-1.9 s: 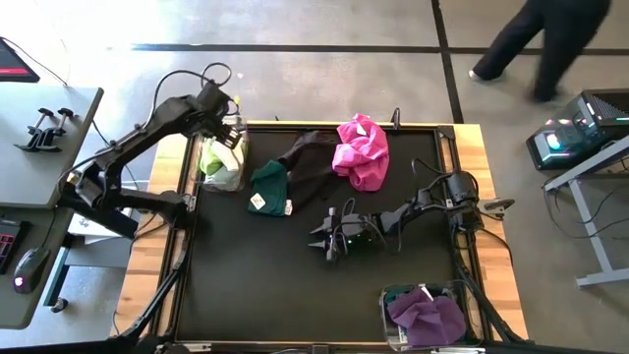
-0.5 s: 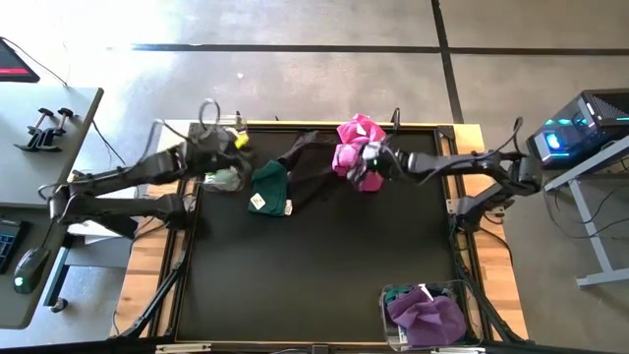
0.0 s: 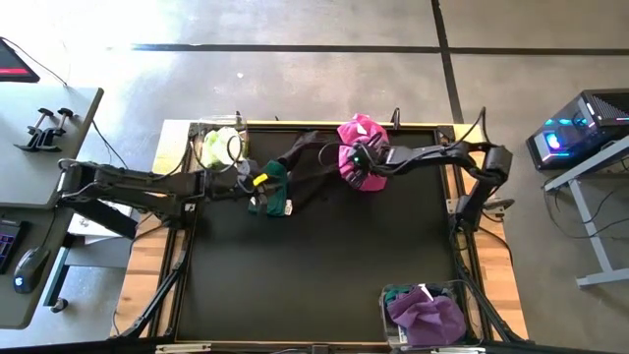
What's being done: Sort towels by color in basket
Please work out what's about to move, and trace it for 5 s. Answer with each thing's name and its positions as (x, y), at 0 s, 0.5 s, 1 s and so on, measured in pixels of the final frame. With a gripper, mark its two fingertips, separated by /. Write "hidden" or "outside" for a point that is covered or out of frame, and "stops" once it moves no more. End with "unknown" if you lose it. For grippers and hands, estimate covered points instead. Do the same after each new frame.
pink towel: (363, 152) (364, 153) (385, 199) (415, 243) (454, 302) (441, 310) (421, 294) (420, 292) (420, 291) (421, 289) (424, 295)
left gripper: (278, 187)/(269, 204) (285, 202)/(280, 215) (287, 208)/(284, 218) stops
right gripper: (352, 153)/(349, 164) (359, 159)/(357, 165) (406, 178)/(404, 184) (462, 224)/(461, 230) (502, 288)/(501, 294) (481, 285)/(480, 291) (443, 275)/(444, 281) (425, 284)/(427, 290) (423, 293)/(426, 299) (421, 303)/(426, 308) (411, 277)/(420, 293)

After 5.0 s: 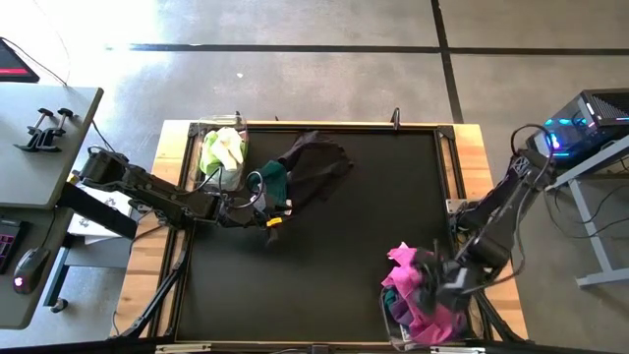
pink towel: (424, 295) (426, 296) (426, 298) (422, 299) (426, 307) stops
right gripper: (411, 277)/(420, 293) (392, 262)/(405, 274) (395, 267)/(400, 272) (395, 271)/(399, 276) (416, 299)/(420, 304) (415, 310)/(420, 314) (408, 293)/(420, 308) (408, 293)/(418, 304) (410, 299)/(416, 304) (412, 307)/(417, 312) (412, 312)/(418, 317)

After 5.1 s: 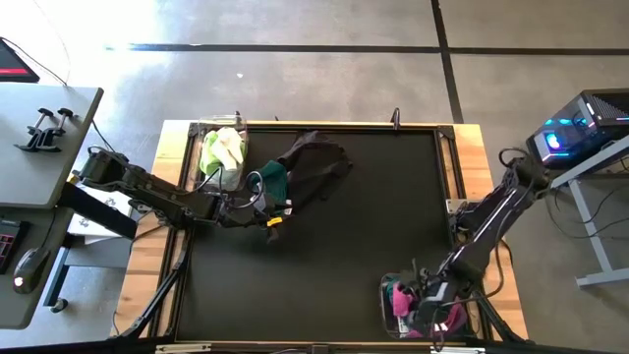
black cloth: (313, 169) (313, 169) (313, 169) (313, 169) (313, 169) (313, 169) (313, 169) (313, 169) (316, 175) (328, 205) (379, 254)
left gripper: (290, 207)/(287, 218) (290, 207)/(287, 218) (290, 206)/(287, 218) (290, 206)/(287, 218) (290, 205)/(287, 218) (289, 203)/(286, 219) (283, 199)/(279, 221) (273, 198)/(269, 220) (270, 198)/(266, 220) stops
right gripper: (412, 312)/(418, 318) (408, 304)/(416, 314) (400, 302)/(408, 314) (389, 297)/(399, 312) (364, 258)/(371, 276) (336, 217)/(334, 233) (309, 191)/(308, 210) (308, 169)/(308, 187) (314, 184)/(315, 190) (329, 214)/(331, 220) (408, 235)/(407, 241)

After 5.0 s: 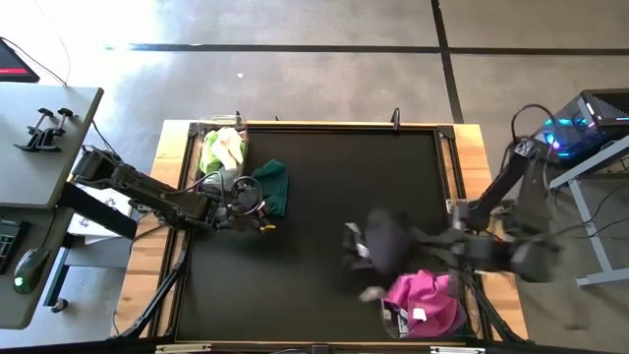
pink towel: (424, 303) (424, 303) (424, 303) (424, 303) (420, 289) (420, 289) hidden hidden hidden hidden hidden
black cloth: (379, 254) (426, 311) (429, 313) (429, 311) (424, 300) (425, 298) (425, 294) (424, 288) stops
clear plastic basket: (424, 306) (424, 306) (424, 306) (424, 306) (422, 291) (422, 291) (422, 287) (422, 282) stops
right gripper: (408, 235)/(407, 241) (430, 282)/(431, 288) (413, 294)/(416, 299) (407, 303)/(411, 307) (409, 287)/(415, 293) (409, 286)/(415, 292) (405, 287)/(413, 295) (401, 289)/(411, 298) (401, 295)/(411, 303) (402, 300)/(410, 306) (404, 295)/(409, 300)

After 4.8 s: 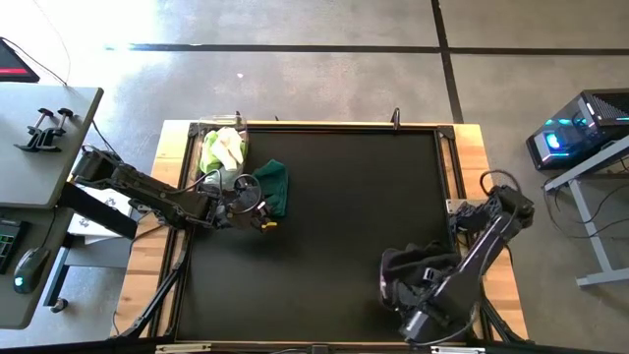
dark green towel: (268, 189) (268, 189) (268, 189) (268, 189) (268, 189) (268, 189) (270, 188) (284, 191) (314, 220) (325, 230) (322, 228)
left gripper: (271, 198)/(267, 221) (271, 198)/(267, 221) (271, 198)/(267, 221) (272, 193)/(269, 216) (272, 188)/(270, 210) (272, 183)/(271, 205) (275, 191)/(274, 198) (292, 205)/(291, 209) (307, 231)/(306, 235) (313, 236)/(310, 247) (309, 226)/(302, 248)
right gripper: (403, 301)/(408, 306) (405, 285)/(410, 290) (400, 283)/(406, 289) (379, 272)/(383, 281) (357, 261)/(360, 272) (336, 250)/(337, 264) (334, 259)/(333, 274) (338, 256)/(338, 272) (332, 237)/(332, 258) (329, 232)/(330, 252) (329, 236)/(330, 246)

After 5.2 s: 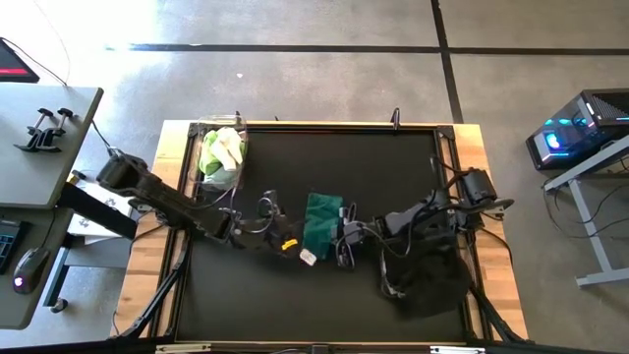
dark green towel: (320, 227) (340, 252) (403, 266) (412, 275) (411, 274) (410, 274) (409, 274) (409, 275) (409, 276) (410, 276) (413, 272)
left gripper: (306, 222)/(298, 248) (290, 217)/(283, 245) stops
right gripper: (329, 237)/(330, 243) (361, 246)/(361, 252) (414, 257)/(416, 263) (418, 266)/(421, 272) (413, 269)/(418, 277) (415, 267)/(423, 279) (411, 272)/(423, 286) (401, 289)/(415, 302) (392, 303)/(405, 313) (394, 302)/(400, 308) (399, 299)/(405, 304)

